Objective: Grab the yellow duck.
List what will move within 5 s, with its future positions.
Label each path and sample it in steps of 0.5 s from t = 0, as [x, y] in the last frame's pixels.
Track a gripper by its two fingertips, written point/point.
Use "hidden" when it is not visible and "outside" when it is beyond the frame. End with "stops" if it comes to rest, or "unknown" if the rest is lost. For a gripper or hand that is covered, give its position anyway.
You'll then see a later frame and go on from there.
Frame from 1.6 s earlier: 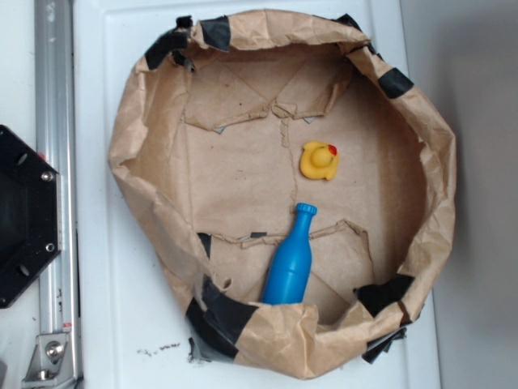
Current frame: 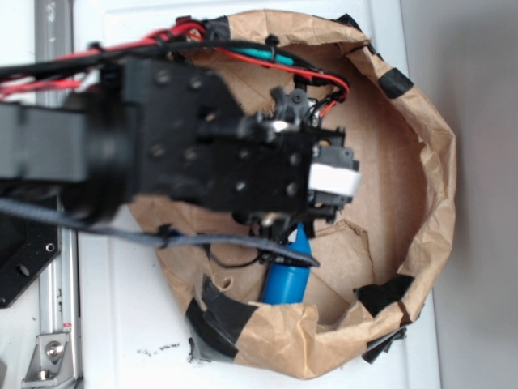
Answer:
yellow rubber duck: [319, 160] hidden hidden hidden hidden hidden hidden hidden [300, 184] [302, 183] [305, 181]
blue plastic bottle: [290, 263] [302, 267] [301, 269] [299, 270] [294, 269] [291, 269] stops
black robot gripper: [279, 231]/[301, 118] [295, 219]/[313, 124] [310, 212]/[326, 128] [314, 209]/[331, 130] [294, 211]/[312, 127] [277, 227]/[299, 128] [274, 234]/[297, 130] [278, 221]/[299, 130] [272, 222]/[291, 130] [279, 219]/[295, 130] [293, 215]/[308, 136]

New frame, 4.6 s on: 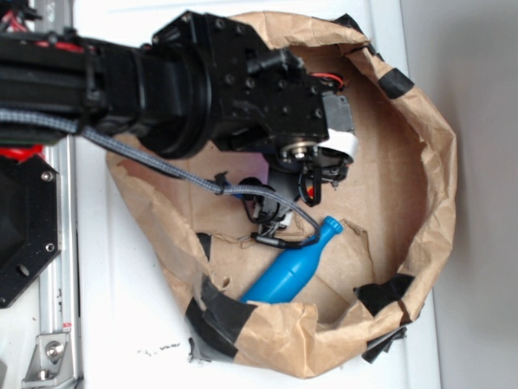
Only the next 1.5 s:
black robot gripper: [280, 219]/[296, 130] [296, 214]/[311, 139] [301, 201]/[311, 164] [269, 190]/[278, 156]

